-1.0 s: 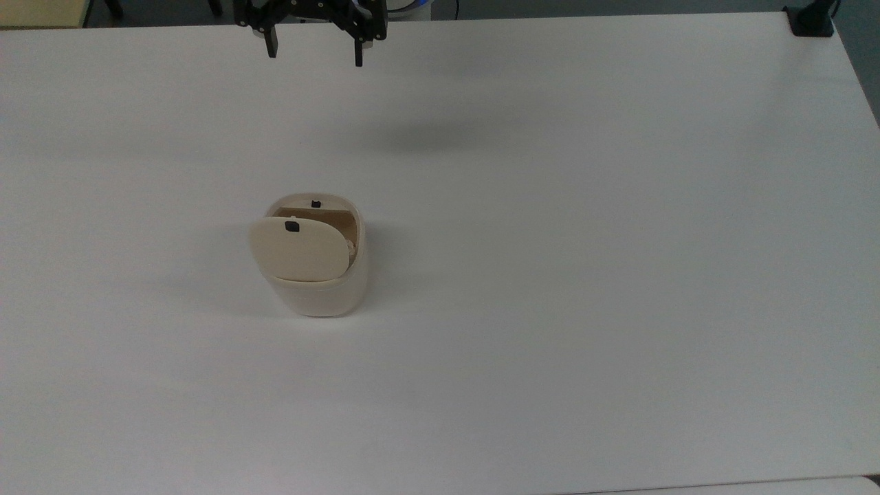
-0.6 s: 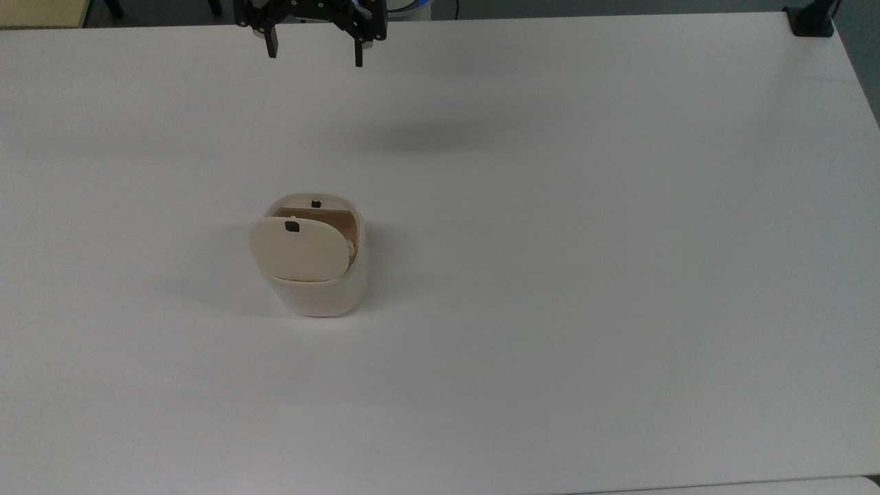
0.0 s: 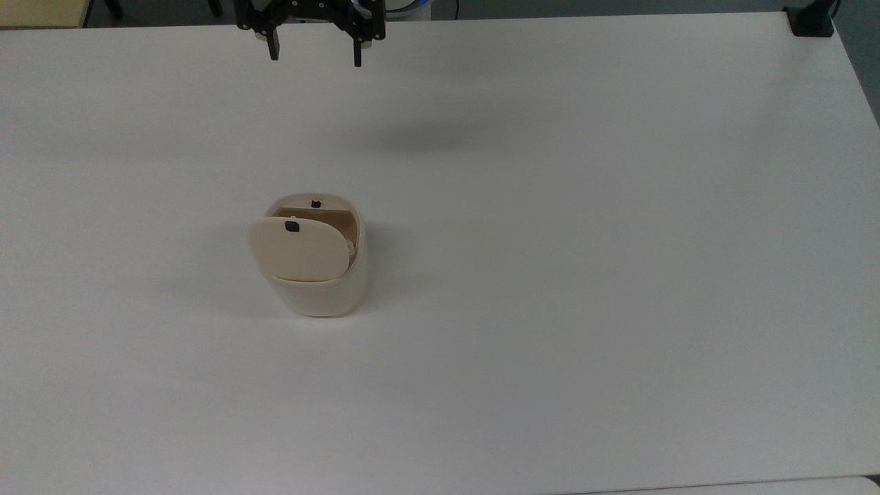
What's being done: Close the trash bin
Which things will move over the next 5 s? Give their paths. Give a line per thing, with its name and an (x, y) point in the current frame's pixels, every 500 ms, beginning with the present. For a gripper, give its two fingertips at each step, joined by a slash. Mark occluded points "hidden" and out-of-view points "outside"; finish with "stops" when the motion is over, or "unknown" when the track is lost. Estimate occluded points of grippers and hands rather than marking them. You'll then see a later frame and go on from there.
gripper: (279, 55)/(355, 61) (308, 66)/(328, 68) (299, 122)/(307, 123) (285, 196)/(288, 196) (282, 236)/(284, 237) (286, 235)/(287, 235) (298, 217)/(299, 217) (303, 221)/(304, 221) (299, 218)/(300, 218) (311, 133)/(317, 133) (321, 54)/(348, 54)

